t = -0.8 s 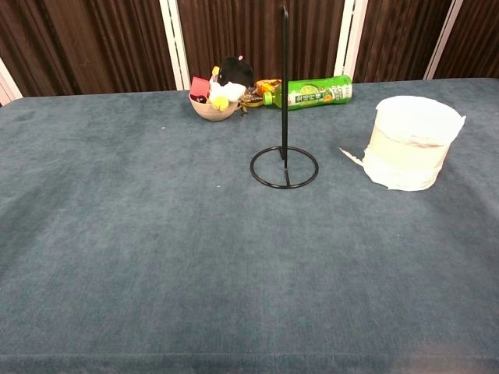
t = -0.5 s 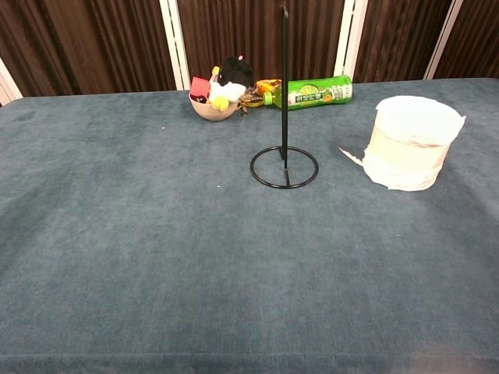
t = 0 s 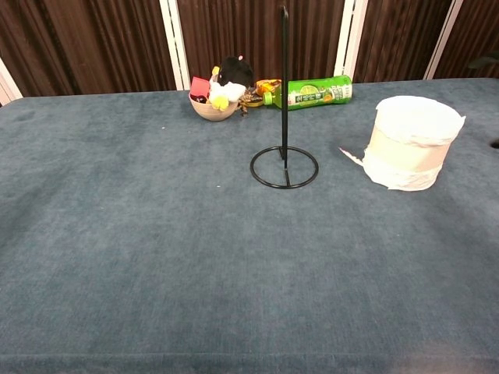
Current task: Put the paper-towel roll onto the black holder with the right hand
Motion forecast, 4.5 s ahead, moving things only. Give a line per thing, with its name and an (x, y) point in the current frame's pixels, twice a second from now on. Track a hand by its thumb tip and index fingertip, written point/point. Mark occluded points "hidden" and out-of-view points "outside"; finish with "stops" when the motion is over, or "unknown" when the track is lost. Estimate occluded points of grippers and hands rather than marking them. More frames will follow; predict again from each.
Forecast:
white paper-towel roll: (411, 143) (411, 143) (411, 143) (410, 127) hidden (327, 1) (304, 3) (294, 12) (294, 115) (294, 141)
right robot hand: (490, 144)/(468, 66) (455, 141)/(437, 82) (429, 140)/(415, 95) (423, 124)/(413, 81) outside outside outside outside outside outside

